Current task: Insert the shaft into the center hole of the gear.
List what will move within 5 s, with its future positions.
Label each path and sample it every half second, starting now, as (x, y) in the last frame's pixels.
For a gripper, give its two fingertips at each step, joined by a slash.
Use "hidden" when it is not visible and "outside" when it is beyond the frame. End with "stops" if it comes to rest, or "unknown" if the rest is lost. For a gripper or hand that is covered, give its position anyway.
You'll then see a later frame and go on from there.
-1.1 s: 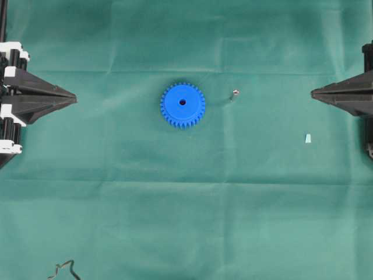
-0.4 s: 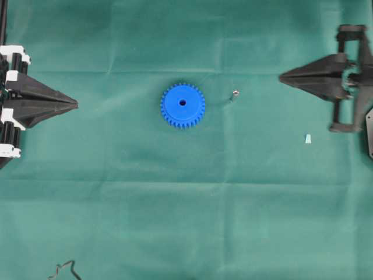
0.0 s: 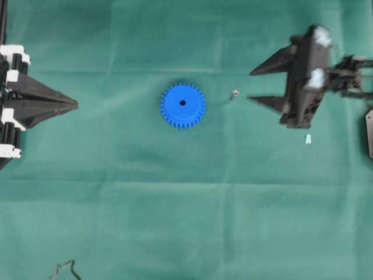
small metal shaft: (234, 95) (234, 95) (234, 95) (235, 88) (236, 85) (211, 88) (186, 93) (184, 95) (182, 95) (179, 95) (179, 93)
right gripper: (249, 73)/(247, 98) (234, 80)/(231, 107) (234, 85)/(233, 99) (235, 81)/(234, 90) (235, 78)/(235, 86) (210, 82)/(209, 89) (185, 87)/(184, 95) (184, 90)/(183, 97) (180, 89)/(180, 96) (177, 89)/(177, 96) (178, 87)/(177, 94)

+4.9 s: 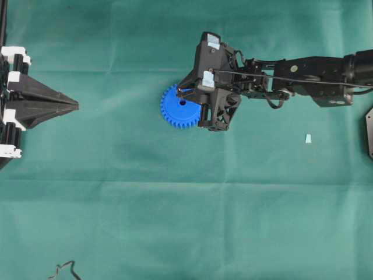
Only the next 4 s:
small metal shaft: (179, 93) (181, 92) (181, 96) (184, 101) stops
right gripper: (177, 87)/(177, 94) (180, 86)/(179, 93) (179, 90)/(178, 97) (182, 96)/(181, 103) (182, 98)/(181, 105) (183, 96)/(181, 111) (187, 77)/(184, 111) (200, 68)/(198, 105) (249, 64)/(247, 101)

